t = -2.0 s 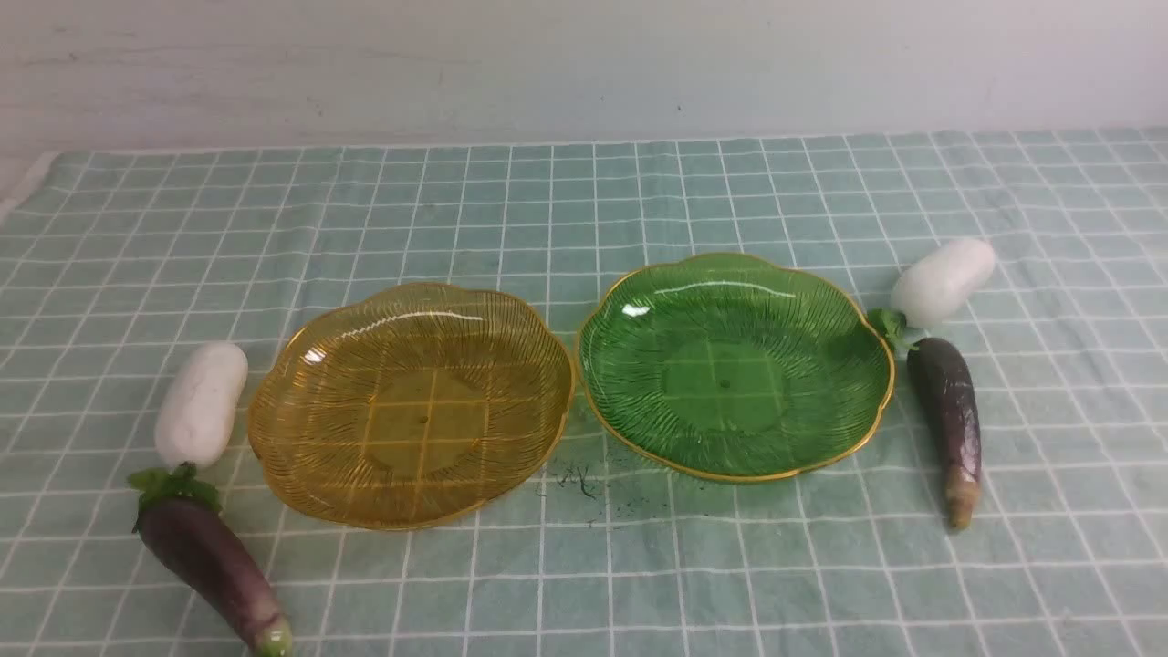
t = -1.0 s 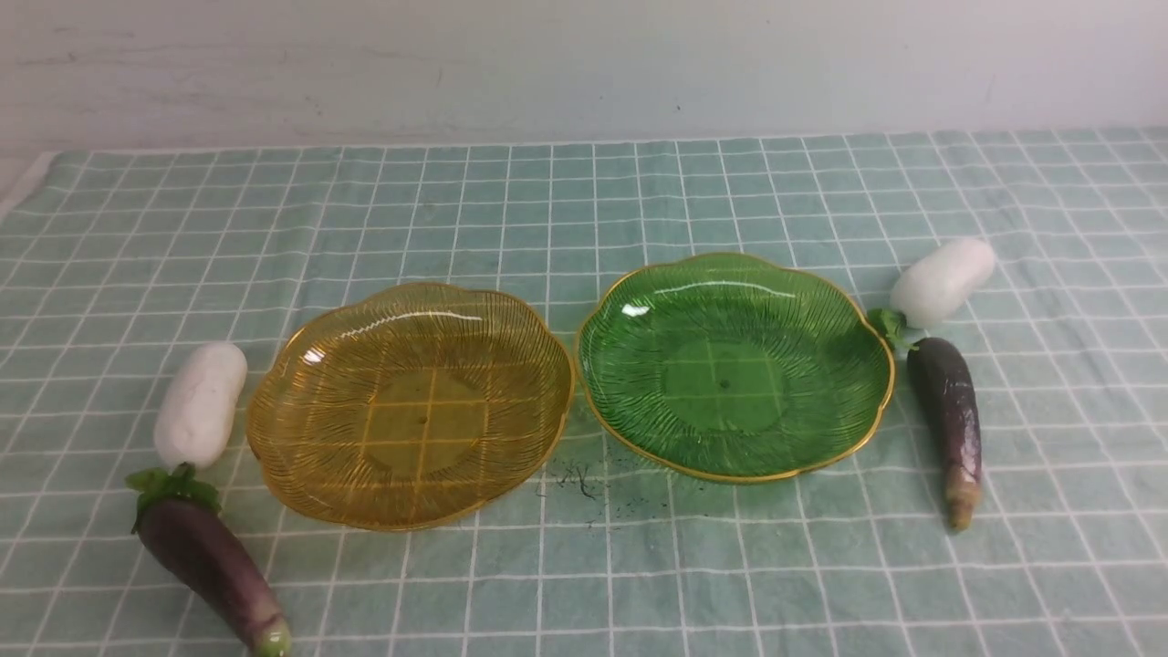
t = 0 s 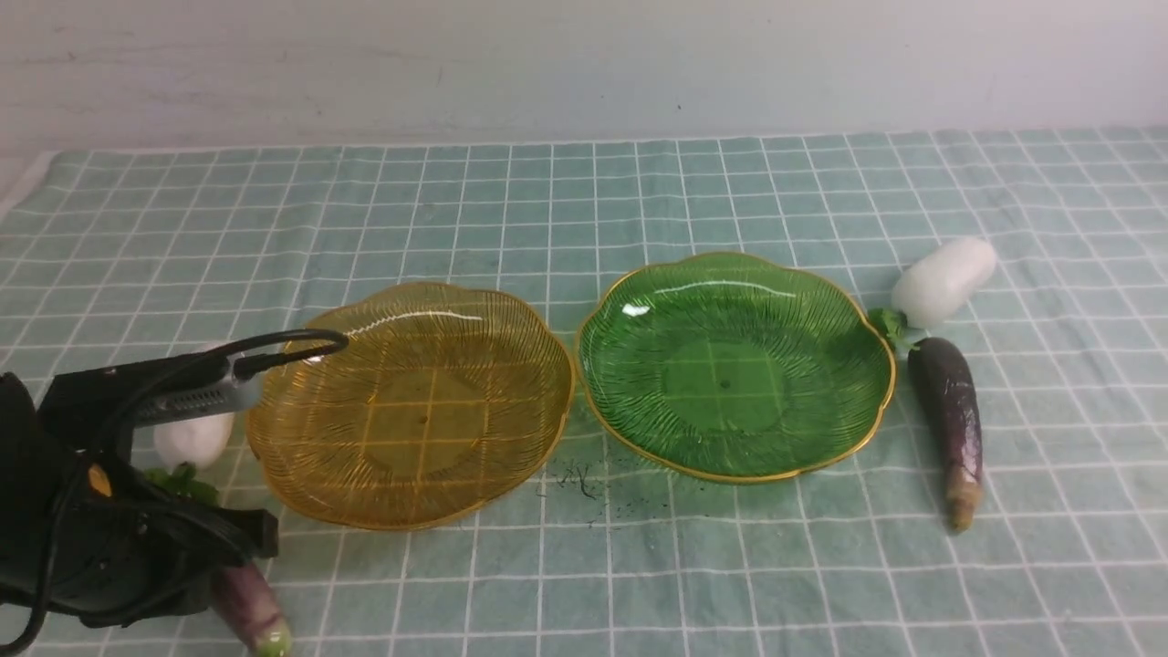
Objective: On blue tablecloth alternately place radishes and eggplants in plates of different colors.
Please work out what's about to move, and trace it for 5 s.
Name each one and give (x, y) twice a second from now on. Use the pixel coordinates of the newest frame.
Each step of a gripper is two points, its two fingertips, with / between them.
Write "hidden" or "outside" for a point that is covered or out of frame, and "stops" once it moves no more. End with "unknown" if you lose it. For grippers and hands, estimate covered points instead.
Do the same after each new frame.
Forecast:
purple eggplant with green stem: (215, 573) (215, 573) (222, 522) (239, 393) (273, 307) (332, 364) (358, 396) stops
dark eggplant with tan stem: (951, 427) (951, 427) (951, 427) (951, 427) (951, 424) (953, 411) (927, 297) (538, 301) (455, 397) (449, 409) (445, 416)
white radish with green leaves: (195, 423) (195, 423) (200, 421) (212, 414) (221, 409) (221, 409) (221, 409) (221, 409) (221, 410) (221, 414) (210, 395)
robot's left gripper: (201, 594)/(201, 594) (195, 591)/(234, 584) (215, 628)/(294, 603) (163, 604)/(212, 591) (287, 373)/(327, 369) (337, 444)/(395, 443) (264, 336)/(274, 337) (111, 370)/(112, 370) (137, 378)/(164, 372) (151, 361)/(230, 336) (193, 388)/(249, 369)
robot's right gripper: outside (1093, 421)/(1093, 421) (1042, 408)/(1042, 408) (1134, 378)/(1135, 378) (1006, 431)/(1074, 435) (932, 439)/(1005, 448) (918, 329)/(957, 338) (509, 318)/(544, 317) (452, 360)/(525, 350) (591, 200)/(637, 184) (637, 168)/(681, 149)

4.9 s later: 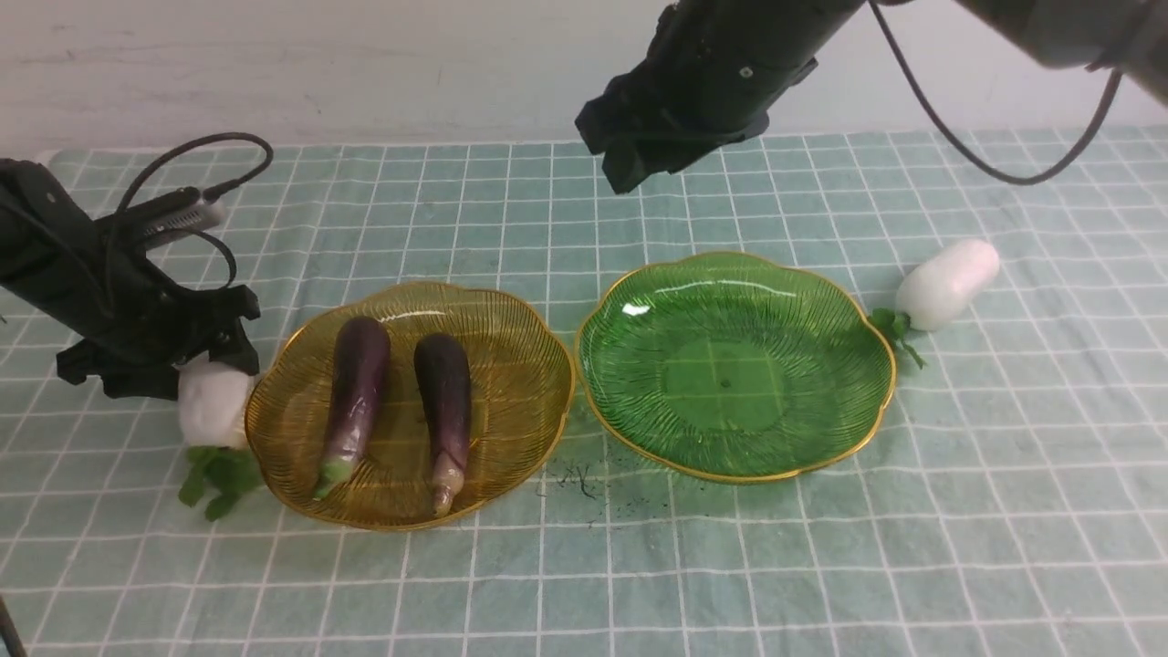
white radish with green leaves: (215, 422) (190, 288) (590, 334) (692, 356) (704, 365) (694, 364) (685, 364) stops
white radish with green leaves: (938, 294) (938, 294) (938, 294) (938, 294) (912, 302) (849, 323) (785, 343) (752, 358) stops
robot's left gripper: (192, 386)/(251, 365) (161, 239)/(225, 223) (653, 241)/(713, 239) (648, 333)/(725, 335) (624, 286)/(639, 288) (442, 80)/(442, 80) (197, 274)/(197, 274) (154, 358)/(154, 358) (205, 404)/(205, 404) (207, 404)/(207, 404) (40, 488)/(40, 488)
robot's right gripper: (617, 179)/(661, 161) (908, 18)/(945, 10) (1036, 156)/(1098, 175) (924, 256)/(988, 296) (916, 286)/(961, 315) (863, 183)/(916, 203) (738, 308)/(804, 317) (899, 115)/(952, 115) outside outside outside

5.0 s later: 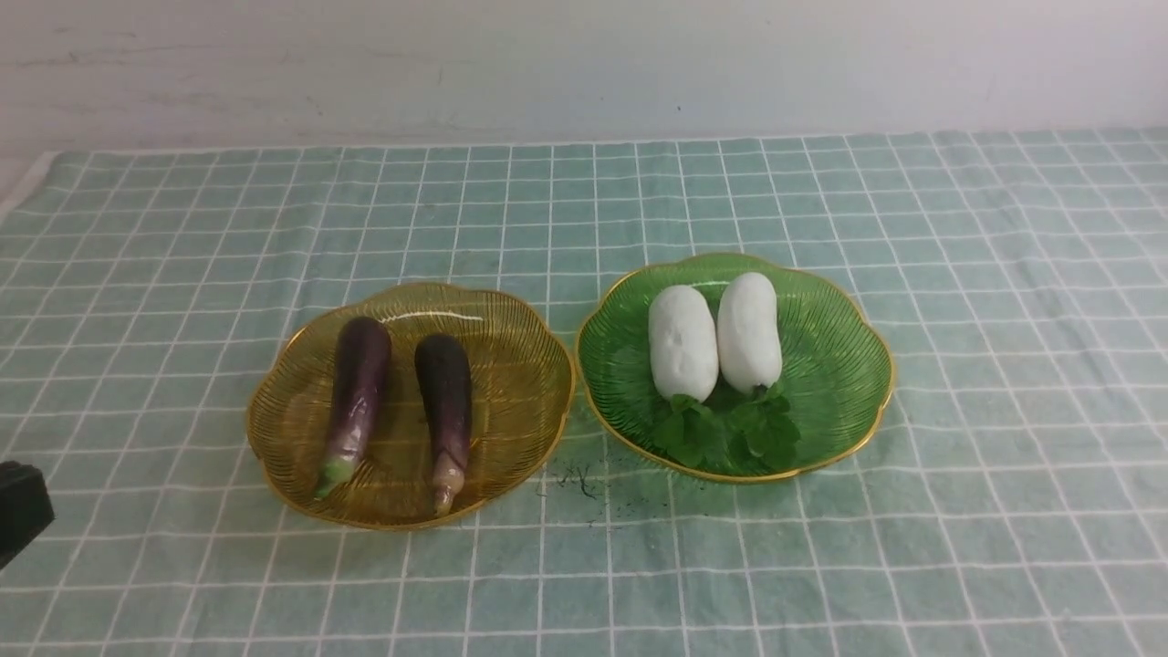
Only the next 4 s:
robot's left gripper: (40, 488)/(40, 488) (19, 488)/(19, 488) (50, 617)/(50, 617) outside stops

